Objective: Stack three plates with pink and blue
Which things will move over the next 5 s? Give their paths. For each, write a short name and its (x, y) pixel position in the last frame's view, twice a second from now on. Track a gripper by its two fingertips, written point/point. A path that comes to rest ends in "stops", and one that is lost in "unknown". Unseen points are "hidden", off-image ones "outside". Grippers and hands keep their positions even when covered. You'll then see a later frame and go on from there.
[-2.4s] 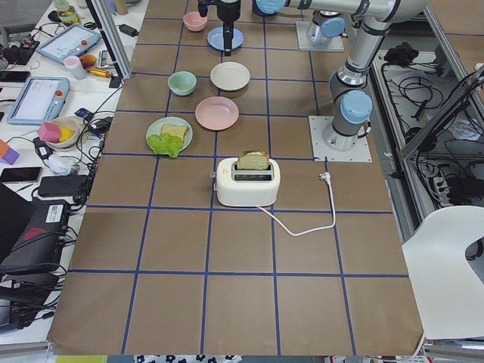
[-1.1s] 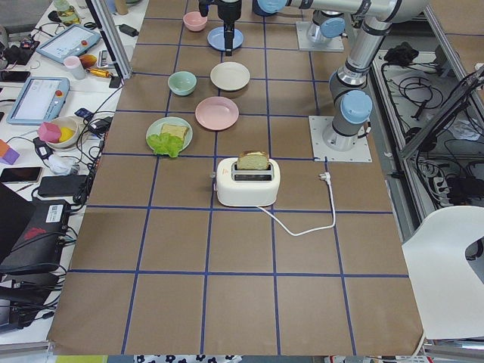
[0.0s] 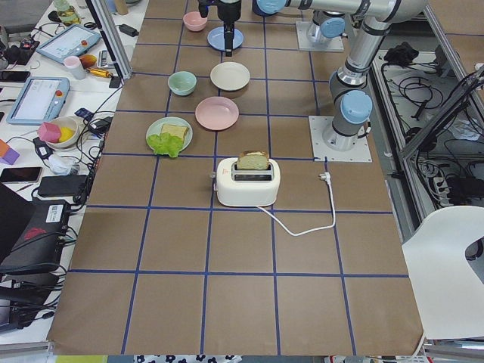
pink plate: (217, 113) (217, 113) (217, 113) (217, 113) (217, 113) (217, 113) (217, 113) (218, 112) (219, 106) (221, 99) (227, 79)
robot's left gripper: (229, 57)/(229, 42) (229, 58)/(229, 42) (225, 64)/(222, 49) (221, 77)/(217, 63) (218, 91)/(213, 77) (217, 100)/(212, 86) (218, 102)/(215, 91) (216, 102)/(215, 97) (215, 97)/(214, 96) (220, 82)/(219, 82) (225, 62)/(225, 62)
robot's right gripper: outside outside outside outside outside outside outside outside outside (218, 11)/(219, 5) (219, 20)/(219, 13)

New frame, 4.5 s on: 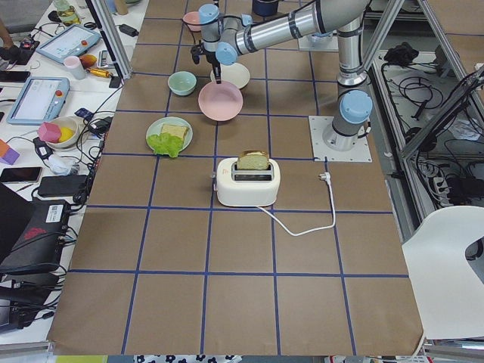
pink plate: (221, 101) (226, 80) (228, 74) (230, 71) (231, 69) (231, 72) stops
robot's left gripper: (219, 84)/(219, 83) (225, 63)/(225, 63) (230, 54)/(230, 53) (231, 53)/(231, 53) (233, 56)/(233, 55) (234, 58)/(234, 57) (230, 56)/(231, 51) (219, 44)/(218, 33) (214, 35)/(210, 21) (228, 43)/(224, 28) (224, 54)/(221, 38)
robot's right gripper: (218, 10)/(219, 3) (219, 20)/(219, 13) (217, 25)/(217, 19) (219, 28)/(218, 22) (221, 27)/(220, 21) (224, 30)/(223, 25) (225, 31)/(224, 26) stops

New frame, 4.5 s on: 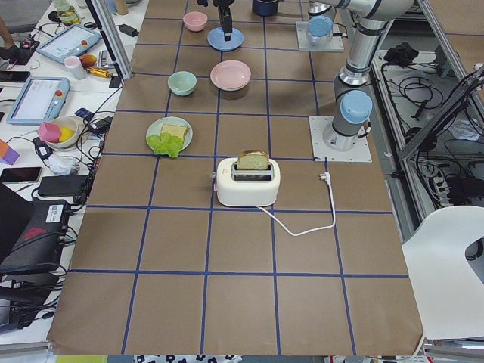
blue plate: (225, 39) (225, 38) (225, 38) (225, 37) (223, 28) (221, 27) (218, 35) (216, 42) (218, 52) (221, 62) (223, 68)
robot's left gripper: (228, 41)/(224, 27) (224, 54)/(221, 38) stops
robot's right gripper: (225, 31)/(225, 28) (226, 31)/(225, 29) (226, 30)/(226, 29) (225, 28)/(225, 28) (224, 21)/(224, 21) (220, 14)/(220, 13) (219, 22)/(220, 22) (220, 32)/(220, 31) (221, 42)/(221, 42) (225, 53)/(225, 53) (228, 58)/(228, 57)

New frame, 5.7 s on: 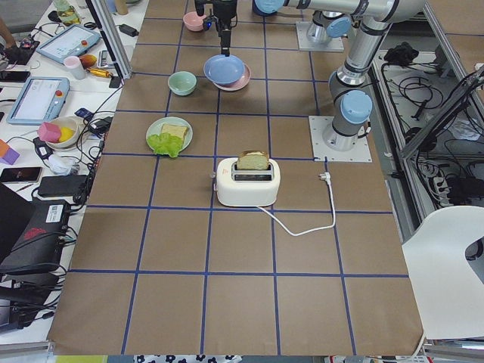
robot's right gripper: (229, 58)/(229, 58) (233, 58)/(234, 58) (234, 59)/(234, 59) (234, 60)/(234, 59) (232, 61)/(232, 61) (231, 61)/(231, 61) (232, 61)/(232, 61) (234, 62)/(234, 61) (230, 59)/(232, 53) (220, 41)/(223, 33) (212, 16)/(214, 6)

